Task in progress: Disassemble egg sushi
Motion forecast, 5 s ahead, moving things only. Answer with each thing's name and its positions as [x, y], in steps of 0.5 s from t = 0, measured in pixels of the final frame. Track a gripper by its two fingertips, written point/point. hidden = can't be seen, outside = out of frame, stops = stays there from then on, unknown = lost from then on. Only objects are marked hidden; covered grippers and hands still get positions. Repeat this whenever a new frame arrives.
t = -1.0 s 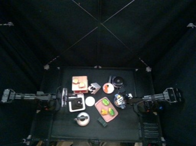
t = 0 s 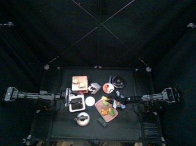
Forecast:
egg sushi: [106, 99] [102, 100] [99, 102] [100, 104] stops
left gripper: [76, 95]/[75, 102] [84, 96]/[83, 104] [91, 98]/[90, 106] [93, 98]/[92, 107] [92, 98]/[91, 107] [94, 99]/[92, 108] [95, 99]/[93, 108] [96, 100]/[95, 109] stops
right gripper: [106, 97]/[105, 100] [103, 99]/[101, 102] [100, 101]/[99, 104] [100, 102]/[99, 106] stops

